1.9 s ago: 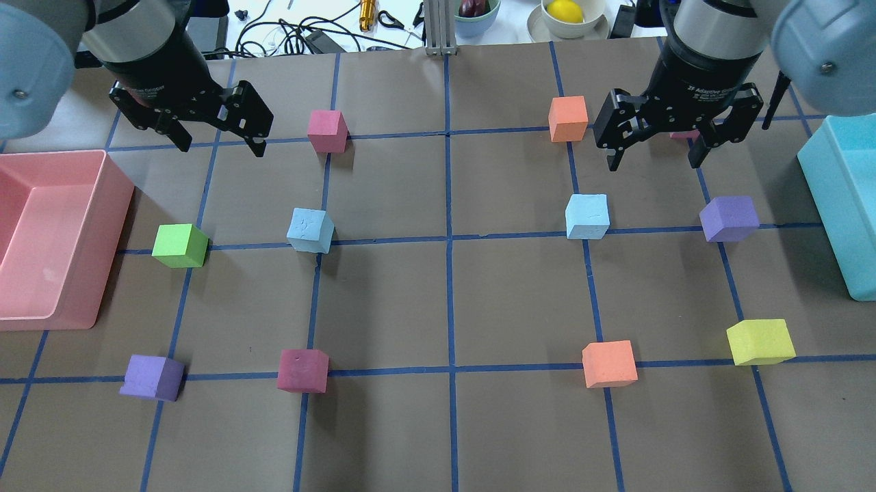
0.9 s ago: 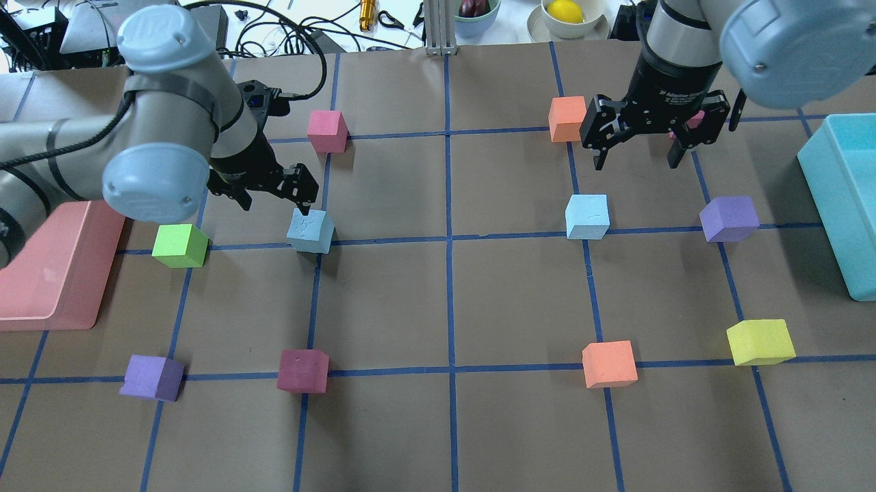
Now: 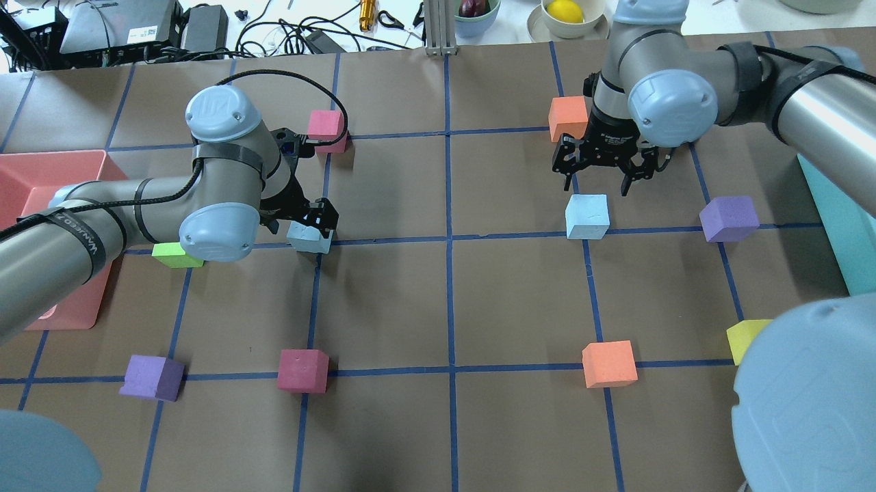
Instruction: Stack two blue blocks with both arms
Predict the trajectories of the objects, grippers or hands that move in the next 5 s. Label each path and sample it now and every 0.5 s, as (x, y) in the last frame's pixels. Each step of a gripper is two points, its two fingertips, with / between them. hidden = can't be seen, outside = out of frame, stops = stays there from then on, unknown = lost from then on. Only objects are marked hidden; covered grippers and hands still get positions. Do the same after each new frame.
light blue block: (311, 231) (311, 231) (311, 231) (310, 224) (307, 210) (304, 195) (304, 171) (309, 146) (328, 138) (366, 140) (405, 143)
light blue block: (587, 216) (587, 216) (585, 211) (554, 186) (502, 171) (455, 158) (452, 161) stops
robot's left gripper: (279, 231)/(326, 234) (285, 235)/(331, 239) (293, 236)/(327, 239) (298, 234)/(323, 236) (296, 226)/(321, 229) (291, 200)/(317, 202) (288, 174)/(314, 175) (295, 150)/(321, 152) (315, 143)/(341, 144) (329, 144)/(355, 144) (381, 143)/(407, 141)
robot's right gripper: (570, 187)/(622, 191) (564, 208)/(613, 213) (570, 210)/(601, 213) (536, 173)/(567, 174) (473, 154)/(501, 154) (443, 155)/(469, 156) (440, 162)/(466, 164) (439, 159)/(465, 160) (431, 152)/(475, 154) (471, 119)/(520, 122) (539, 123)/(595, 124)

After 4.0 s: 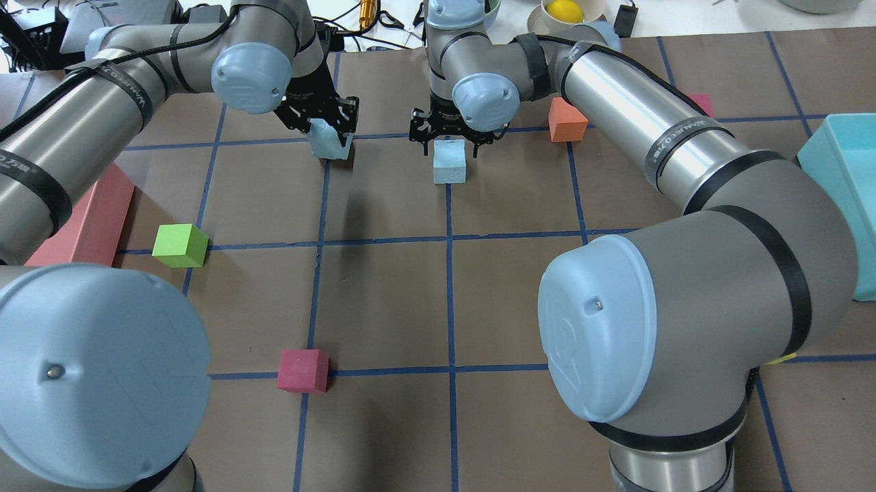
light blue block: (330, 138) (369, 140) (408, 143) (443, 145) (448, 146) stops
robot's left gripper: (316, 143)/(342, 144) (332, 144)/(358, 144) (386, 143)/(412, 141) (430, 149)/(455, 146) (439, 152)/(465, 149) (439, 151)/(465, 149) (434, 147)/(459, 145) (432, 152)/(457, 149) (433, 151)/(458, 148) (422, 149)/(468, 144) (421, 151)/(467, 146)
robot's right gripper: (431, 150)/(476, 153) (477, 117)/(526, 120) (544, 126)/(600, 127) (593, 170)/(659, 170) (601, 180)/(669, 179) (604, 181)/(674, 180) (608, 187)/(680, 187) (601, 200)/(672, 201) stops

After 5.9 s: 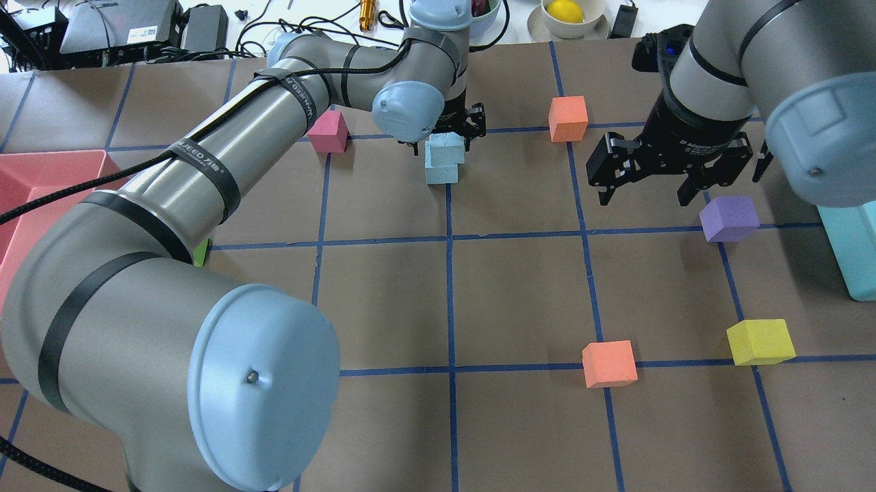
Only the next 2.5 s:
robot's left gripper: (418, 152)/(464, 148) (421, 149)/(468, 142) (402, 129)/(452, 117) (308, 112)/(367, 109) (246, 149)/(312, 153) (220, 172)/(289, 174)

